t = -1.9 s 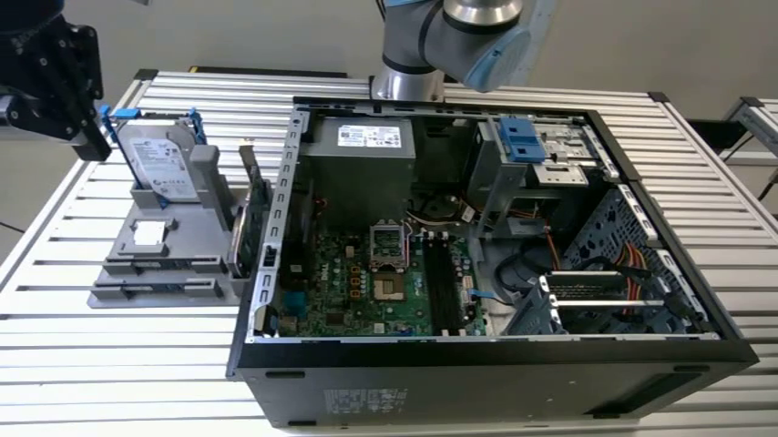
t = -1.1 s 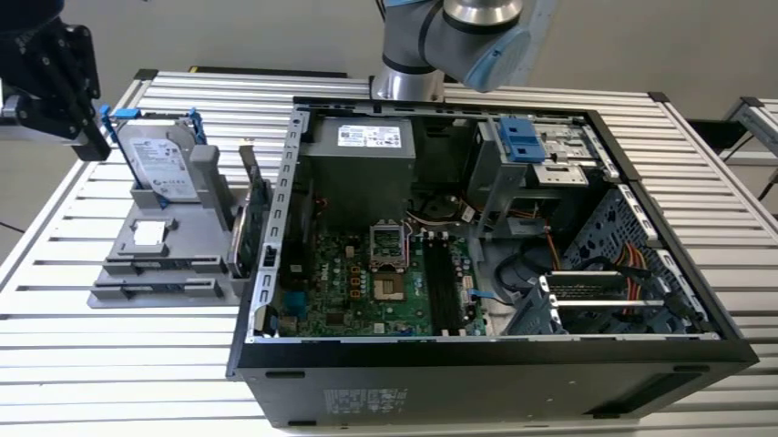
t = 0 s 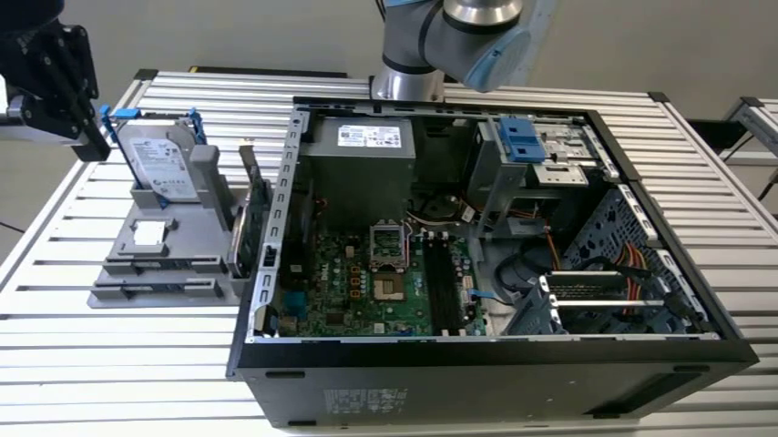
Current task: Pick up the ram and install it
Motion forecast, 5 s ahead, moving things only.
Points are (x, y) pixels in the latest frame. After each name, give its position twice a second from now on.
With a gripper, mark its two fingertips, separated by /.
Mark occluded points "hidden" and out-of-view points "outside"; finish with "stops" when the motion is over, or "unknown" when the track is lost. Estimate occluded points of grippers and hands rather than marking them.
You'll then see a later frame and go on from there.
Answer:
gripper: (96, 154)/(96, 154) (96, 154)/(96, 154) (96, 154)/(96, 154) (102, 113)/(74, 178) (102, 113)/(74, 178) (103, 114)/(74, 180) (104, 116)/(76, 182) (105, 119)/(77, 184) (106, 121)/(78, 186) stops

